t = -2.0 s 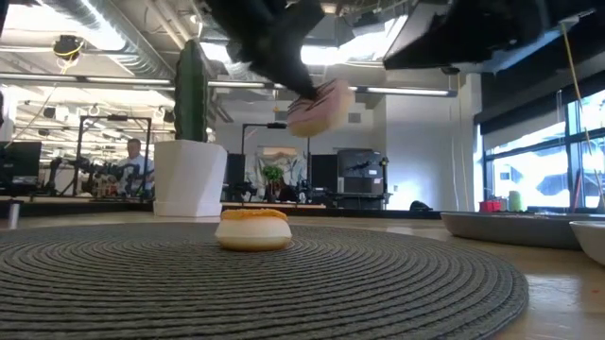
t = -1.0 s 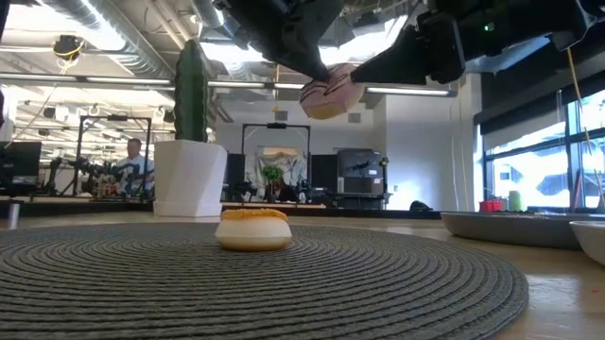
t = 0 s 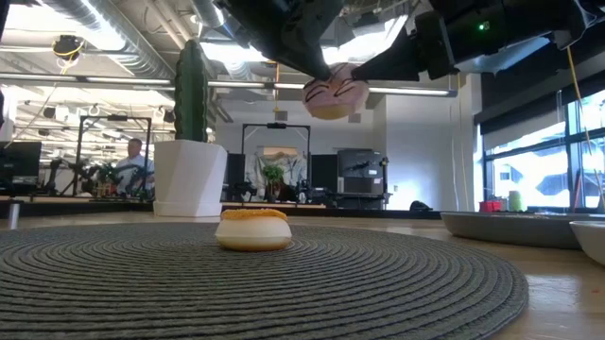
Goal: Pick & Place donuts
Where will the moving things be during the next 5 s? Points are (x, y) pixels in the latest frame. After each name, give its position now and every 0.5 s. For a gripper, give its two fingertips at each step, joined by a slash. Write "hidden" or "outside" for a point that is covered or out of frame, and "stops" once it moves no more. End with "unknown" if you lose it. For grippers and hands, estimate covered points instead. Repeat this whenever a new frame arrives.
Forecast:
pink frosted donut: (336, 92) (439, 99) (543, 106) hidden hidden hidden hidden hidden hidden hidden hidden
orange frosted donut: (253, 230) (253, 230) (253, 230) (253, 230) (253, 230) (253, 230) (253, 230) (253, 230) (253, 230) (252, 229) (275, 205)
robot's left gripper: (323, 75)/(327, 76) (310, 57)/(322, 59) (309, 58)/(320, 59) (313, 64)/(324, 62) (314, 63)/(326, 60) (314, 64)/(326, 61) (314, 64)/(325, 62) (295, 104)/(296, 91) (269, 152)/(266, 145) (264, 217)/(262, 217) (258, 228)/(256, 229)
robot's right gripper: (353, 76)/(353, 76) (382, 65)/(382, 65) (548, 80)/(546, 82) outside outside outside outside outside (542, 104)/(529, 117) (528, 111)/(518, 123) (526, 103)/(513, 116)

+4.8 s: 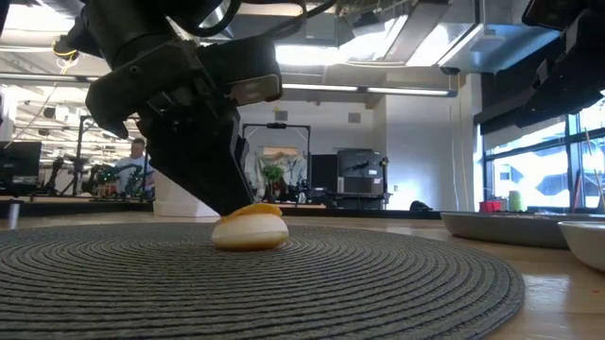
orange frosted donut: (251, 228) (311, 171) (326, 145) (342, 119) (349, 107) (350, 106) (394, 108) (467, 112) (540, 115) (551, 157) (563, 198)
robot's left gripper: (256, 233)/(253, 235) (315, 170)/(315, 170) (344, 120)/(345, 120) (343, 114)/(343, 115) (349, 98)/(350, 99) (350, 97)/(351, 99) (347, 80)/(353, 88) (323, 74)/(332, 83) (330, 88)/(339, 88) stops
robot's right gripper: (527, 109)/(517, 122) (503, 56)/(488, 73) (419, 66)/(413, 75) (367, 86)/(368, 90) (358, 94)/(361, 97) (359, 96)/(359, 96) (360, 95)/(360, 95) (395, 99)/(395, 99) (548, 100)/(548, 100) (571, 182)/(571, 182) (577, 199)/(577, 199)

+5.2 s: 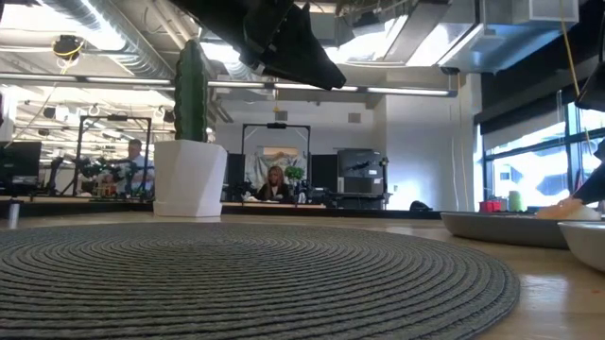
orange frosted donut: (567, 214) (577, 224) stops
robot's left gripper: (333, 85)/(342, 84) (333, 87)/(342, 85) (209, 139)/(185, 101) (14, 154)/outside outside outside outside outside outside outside outside
robot's right gripper: (578, 198)/(576, 199) (578, 199)/(572, 202) (549, 125)/(542, 132) (536, 107)/(530, 114) (522, 112)/(519, 118) stops

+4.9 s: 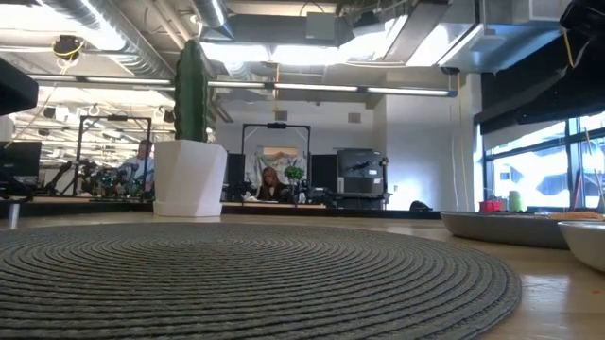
chocolate frosted donut: hidden hidden hidden hidden hidden hidden (78, 72) (368, 107) (363, 129) (361, 126) (364, 123)
robot's left gripper: outside outside outside outside outside outside (105, 52)/(103, 49) (358, 97)/(358, 96) (349, 109)/(350, 109) stops
robot's right gripper: (521, 113)/(518, 118) (521, 113)/(518, 118) (521, 113)/(518, 118) (528, 119)/(523, 124) (528, 118)/(523, 123) (528, 118)/(523, 123) (528, 119)/(522, 123) (513, 80)/(504, 86) (439, 50)/(437, 54) (391, 68)/(392, 78) (377, 94)/(380, 96)

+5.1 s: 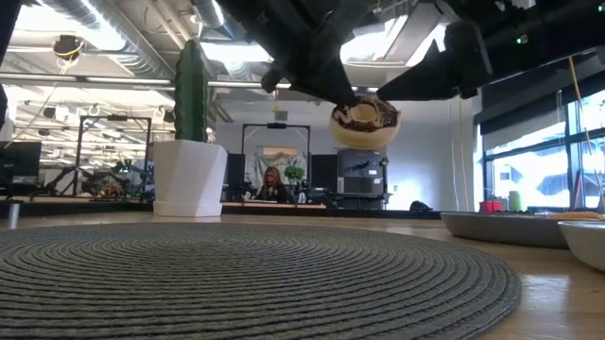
chocolate frosted donut: (365, 123) (367, 117) (368, 113) (370, 113) (366, 114) (374, 103) (458, 53) (588, 3) hidden hidden hidden
robot's left gripper: (352, 105)/(352, 105) (366, 88)/(367, 87) (373, 81)/(374, 81) (374, 81)/(375, 80) (371, 82)/(373, 80) (359, 69)/(370, 62) (318, 76)/(327, 70) (313, 79)/(322, 74) stops
robot's right gripper: (377, 95)/(381, 96) (377, 100)/(380, 101) (377, 100)/(380, 100) (378, 98)/(380, 98) (379, 98)/(379, 98) (379, 96)/(379, 96) (439, 71)/(439, 71) outside outside outside outside

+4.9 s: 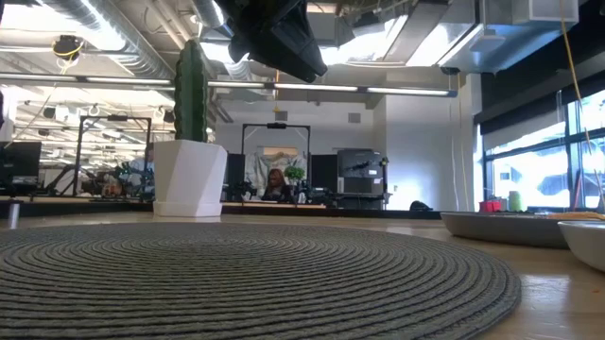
robot's left gripper: (313, 80)/(322, 74) (229, 102)/(233, 98) (79, 146)/(65, 143) (6, 157)/outside outside outside outside outside outside (67, 153)/(67, 153) (268, 178)/(268, 178)
robot's right gripper: outside outside outside (444, 67)/(411, 81) (437, 71)/(406, 83) (437, 71)/(406, 83) (437, 71)/(406, 83) (437, 72)/(406, 83) (438, 73)/(406, 83) (448, 64)/(416, 77) (494, 53)/(461, 70)

